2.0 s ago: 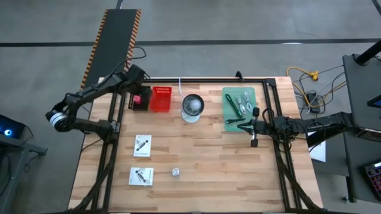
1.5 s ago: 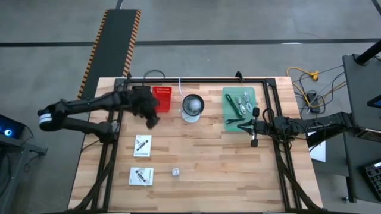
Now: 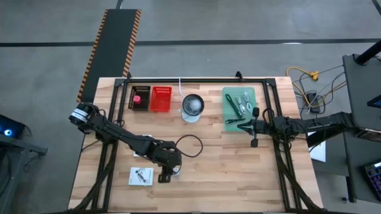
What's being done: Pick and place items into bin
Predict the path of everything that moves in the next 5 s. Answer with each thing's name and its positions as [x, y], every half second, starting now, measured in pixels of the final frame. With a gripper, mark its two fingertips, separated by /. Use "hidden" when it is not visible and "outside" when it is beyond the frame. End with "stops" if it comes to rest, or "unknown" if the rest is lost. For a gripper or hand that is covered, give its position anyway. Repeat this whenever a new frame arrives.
robot's left gripper: [176, 164]/[175, 172] [178, 164]/[176, 177] [177, 165]/[176, 178] [178, 165]/[177, 178] [177, 169]/[176, 175] [160, 155]/[160, 160] [153, 129]/[154, 134] [149, 100]/[151, 104] [144, 93]/[146, 96] [141, 89]/[143, 93] [138, 88]/[143, 96]

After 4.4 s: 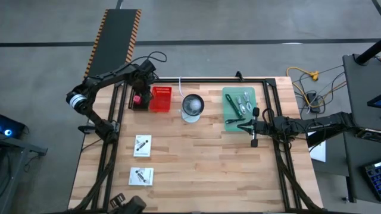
robot's left gripper: [142, 90]/[145, 94] [139, 87]/[143, 94] [132, 101]/[137, 109] [131, 128]/[138, 135] [128, 137]/[137, 143] [131, 137]/[139, 143] [128, 138]/[136, 144] [129, 136]/[137, 142] [128, 136]/[136, 142] [128, 141]/[136, 146] [132, 142]/[137, 146]

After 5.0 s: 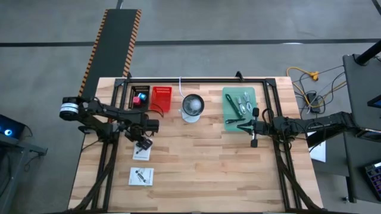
white product box: [142, 149] [139, 152] [149, 141] [156, 123] [161, 97] stops
robot's left gripper: [132, 142]/[137, 146] [137, 145]/[137, 145] [148, 138]/[148, 139] [154, 110]/[154, 110] [154, 93]/[154, 93] [153, 91]/[153, 91] [154, 93]/[154, 93] [152, 96]/[152, 96] [151, 95]/[155, 96] [164, 105]/[168, 110] [156, 143]/[157, 150]

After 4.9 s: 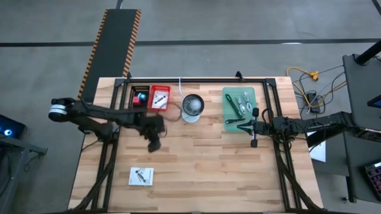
white product box: [141, 177] [141, 177] [141, 177] [142, 176] [148, 168] [162, 147] [163, 121] [158, 103] [157, 98] stops
robot's left gripper: [160, 138]/[161, 144] [146, 157]/[147, 164] [140, 162]/[141, 169] [142, 166]/[143, 173] [147, 163]/[147, 163] [160, 150]/[160, 150] [158, 113]/[158, 113] [150, 100]/[150, 100] stops

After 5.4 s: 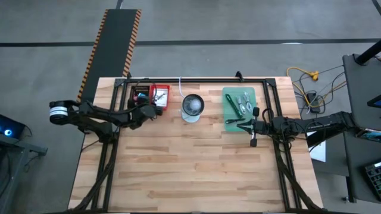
robot's left gripper: [150, 97]/[154, 99] [175, 113]/[176, 119] [170, 129]/[169, 132] [160, 134]/[160, 134] [153, 133]/[153, 133] stops

